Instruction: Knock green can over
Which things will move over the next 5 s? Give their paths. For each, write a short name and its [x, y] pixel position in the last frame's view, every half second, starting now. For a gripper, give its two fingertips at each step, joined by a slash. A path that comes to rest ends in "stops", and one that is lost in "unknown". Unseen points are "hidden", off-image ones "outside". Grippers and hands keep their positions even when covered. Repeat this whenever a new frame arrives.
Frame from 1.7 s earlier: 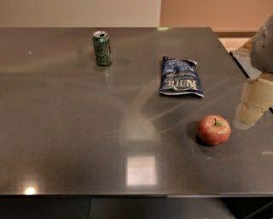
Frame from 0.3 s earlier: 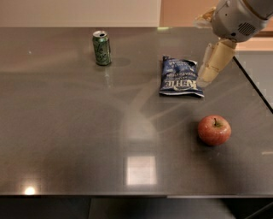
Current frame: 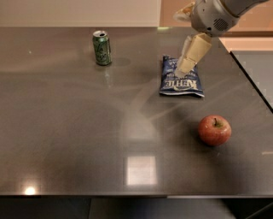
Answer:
robot gripper: [179, 75]/[176, 17] [148, 69]/[153, 15] [122, 63]/[137, 19] [104, 58]/[125, 26] [94, 55]/[117, 28] [88, 54]/[111, 31] [87, 56]/[109, 34] [90, 54]/[112, 33] [95, 50]/[117, 32] [88, 50]/[110, 31] [82, 50]/[103, 31]

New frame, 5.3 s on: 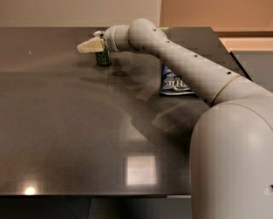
green soda can: [102, 48] [102, 48] [102, 45] [101, 41] [109, 41] [122, 43] [135, 48] [144, 57] [152, 71] [159, 80] [164, 87]
robot gripper: [78, 49]/[99, 32] [85, 43]/[94, 36] [87, 38]/[92, 33] [85, 32]/[91, 28] [92, 31]/[98, 27] [103, 33]/[110, 28] [116, 39]/[125, 32] [124, 49]/[135, 41] [131, 68]/[146, 56] [138, 79]/[153, 65] [143, 86]/[159, 73]

